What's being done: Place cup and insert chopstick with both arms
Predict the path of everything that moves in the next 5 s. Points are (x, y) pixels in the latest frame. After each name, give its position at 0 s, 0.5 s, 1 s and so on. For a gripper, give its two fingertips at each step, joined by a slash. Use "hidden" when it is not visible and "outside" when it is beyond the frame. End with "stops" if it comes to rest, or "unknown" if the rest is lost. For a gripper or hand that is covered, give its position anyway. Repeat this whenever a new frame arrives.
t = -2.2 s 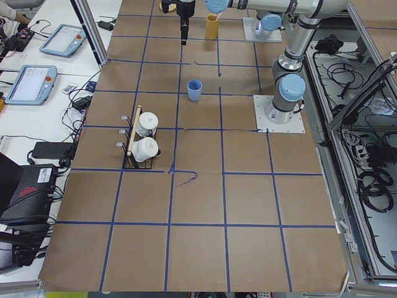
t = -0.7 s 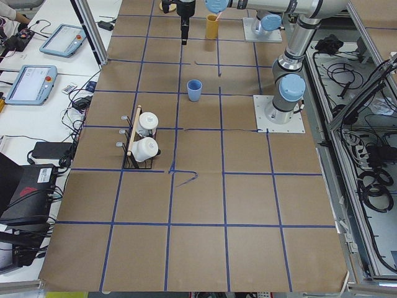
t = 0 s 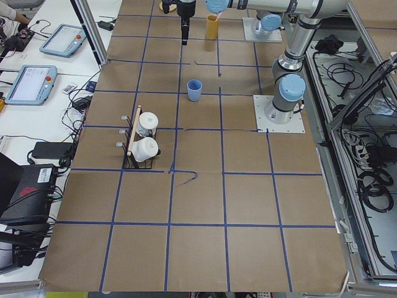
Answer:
light blue cup: (194, 90) (194, 90) (194, 90) (194, 90) (194, 90) (194, 90) (194, 90) (194, 90) (193, 89) (191, 84) (188, 67)
pink chopstick: (216, 22) hidden hidden hidden hidden (216, 22) (216, 22) (216, 22) (215, 21) (214, 19) (210, 16)
robot's left gripper: (185, 46)/(184, 34) (185, 47)/(185, 35) (187, 57)/(186, 45) (187, 67)/(186, 55) (187, 80)/(186, 67) (191, 91)/(190, 79) (194, 95)/(192, 82) (196, 98)/(194, 86) (196, 99)/(196, 91) (190, 89)/(190, 89) (189, 71)/(188, 70)
robot's right gripper: outside outside outside (221, 9)/outside (226, 11)/(225, 3) (226, 11)/(226, 6) (226, 11)/(226, 7) (226, 10)/(226, 8) (226, 11)/(226, 10) (224, 9)/(224, 9) (219, 4)/(219, 3)

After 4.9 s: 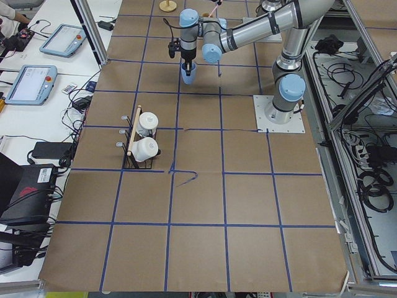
light blue cup: (189, 73) (185, 55) (178, 52) (171, 52) (173, 53) stops
robot's left gripper: (188, 77)/(188, 76) (187, 58)/(187, 57) (177, 53)/(177, 52) (173, 55)/(173, 54) (174, 57)/(174, 56) (174, 57)/(174, 52) (172, 48)/(171, 40) (175, 44)/(176, 34) (176, 49)/(177, 37) (177, 51)/(178, 39) (182, 50)/(183, 37)
robot's right gripper: (221, 6)/(221, 6) outside outside outside outside outside outside outside outside outside (173, 3)/(174, 3)

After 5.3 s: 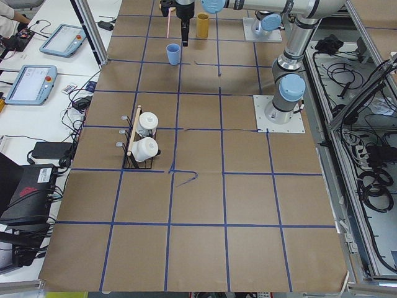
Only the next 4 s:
pink chopstick: (169, 23) (170, 26) (172, 32) (174, 42) (176, 50) stops
robot's right gripper: (171, 8)/(172, 8) (171, 17)/(173, 16) (173, 19)/(174, 19) (169, 19)/(176, 18) (165, 9)/(180, 10) (174, 5)/(185, 3) outside outside outside

